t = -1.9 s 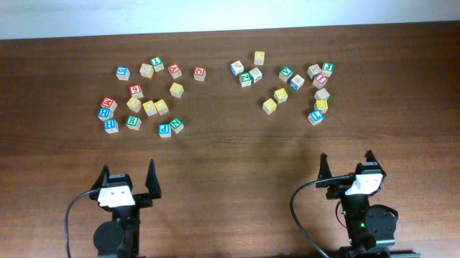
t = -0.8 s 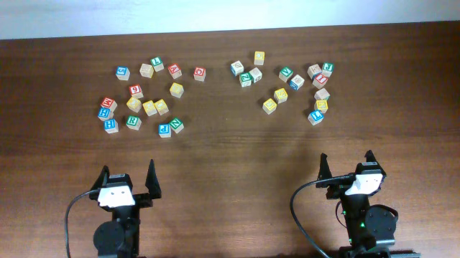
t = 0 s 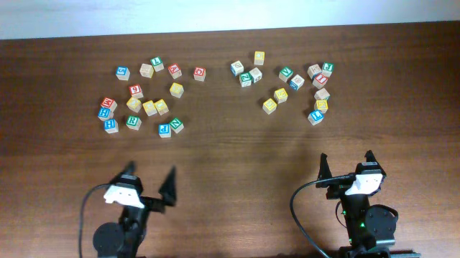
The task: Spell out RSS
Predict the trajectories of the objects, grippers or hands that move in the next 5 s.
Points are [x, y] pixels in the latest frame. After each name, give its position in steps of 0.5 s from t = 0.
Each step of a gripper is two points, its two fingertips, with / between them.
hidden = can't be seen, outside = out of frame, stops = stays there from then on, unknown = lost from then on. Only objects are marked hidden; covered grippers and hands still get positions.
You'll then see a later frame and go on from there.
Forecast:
green R letter block: [134, 123] [134, 123] [134, 123] hidden hidden [134, 123] [134, 123] [134, 123] hidden [134, 123] [132, 112]
robot's left gripper: [136, 162]/[171, 167] [153, 163]/[185, 197] [112, 151]/[154, 159] [125, 130]/[164, 131] [109, 125]/[147, 123] [111, 116]/[143, 121] [126, 115]/[151, 120] [129, 116]/[149, 121] [129, 124]/[145, 127] [132, 124]/[140, 126] [130, 119]/[136, 120]

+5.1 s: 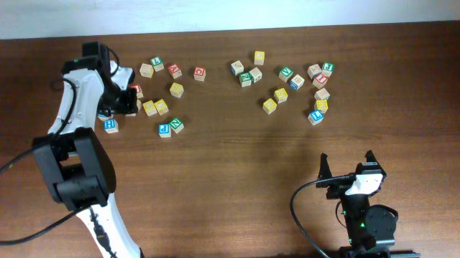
green R letter block: [132, 110] [168, 102] [206, 120] hidden hidden hidden hidden hidden hidden hidden [216, 129]
robot's left gripper: [129, 111]/[135, 111] [168, 103]/[173, 101] [202, 122]/[208, 122] [217, 129]/[223, 129] [215, 128]/[220, 128] [216, 127]/[221, 127] [214, 129]/[220, 129] [211, 131]/[221, 130] [212, 130]/[220, 130] [210, 124]/[223, 124] [197, 93]/[217, 91]

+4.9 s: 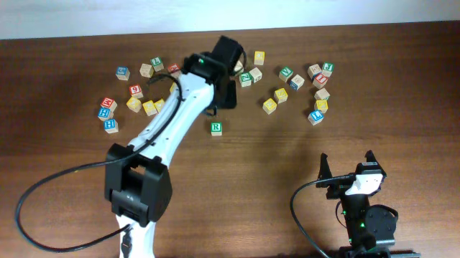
robot's left gripper: [208, 101]/[226, 100] [123, 102]/[157, 89] [108, 121]/[137, 108] [113, 99]/[135, 90] [116, 97]/[143, 89] [153, 93]/[172, 89] [165, 72]/[187, 72] [164, 78]/[189, 84] [163, 81]/[191, 88] [160, 81]/[188, 87] [164, 81]/[189, 87]

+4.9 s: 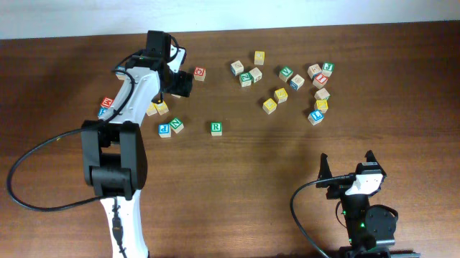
yellow S letter block: [177, 90] [177, 90] hidden hidden [189, 93] [199, 118] [206, 134] hidden [206, 134] hidden hidden
robot's left gripper: [164, 81]/[189, 87] [166, 84]/[188, 89] [167, 85]/[184, 89] [172, 88]/[178, 90] [175, 87]/[182, 87] [216, 102]/[224, 102] [200, 117]/[214, 119] [193, 140]/[207, 141] [196, 134]/[211, 135] [197, 134]/[208, 135] [196, 136]/[205, 136]

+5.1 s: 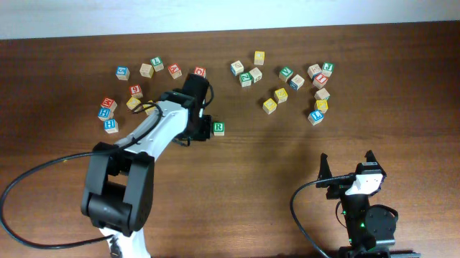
yellow S letter block: hidden [201, 130] [201, 130] hidden [196, 142] [193, 166] [193, 174] [194, 178] stops
robot's left gripper: [192, 135]/[202, 136] [188, 130]/[202, 130] [190, 128]/[202, 128] [191, 132]/[201, 131] [193, 144]/[200, 144] [190, 169]/[196, 169] [188, 181]/[194, 180] [187, 192]/[194, 192] [190, 172]/[202, 171] [176, 143]/[192, 142] [181, 173]/[202, 175]

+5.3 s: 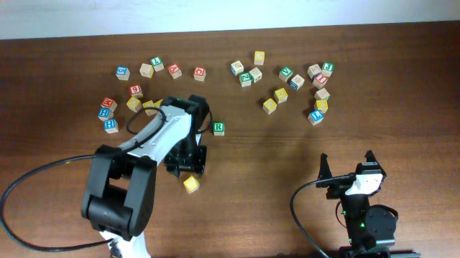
yellow S letter block: [191, 184] [187, 191] [186, 194] [186, 194] [187, 195] [191, 181] [212, 142] hidden hidden hidden hidden
robot's left gripper: [180, 176]/[197, 177] [180, 187]/[198, 188] [170, 187]/[193, 182] [177, 198]/[192, 193] [183, 199]/[192, 195] [185, 195]/[192, 193] [209, 137]/[215, 134] [228, 119]/[233, 115] [243, 135]/[247, 129] [236, 132]/[239, 125] [237, 139]/[239, 131]

